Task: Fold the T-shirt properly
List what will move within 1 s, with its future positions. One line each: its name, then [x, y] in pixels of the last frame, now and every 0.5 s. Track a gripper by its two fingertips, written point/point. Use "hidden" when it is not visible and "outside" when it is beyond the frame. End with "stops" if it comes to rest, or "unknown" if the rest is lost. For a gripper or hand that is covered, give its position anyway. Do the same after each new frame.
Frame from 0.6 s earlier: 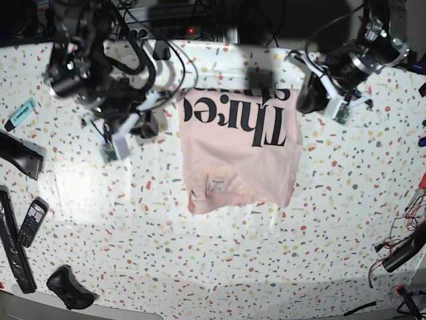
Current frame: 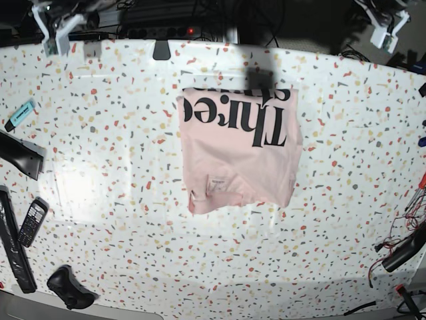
robot's left gripper: [346, 34]/[346, 34] [348, 10]/[348, 10] [328, 3]/[328, 3]
robot's right gripper: [92, 36]/[91, 36] outside [109, 2]/[109, 2]

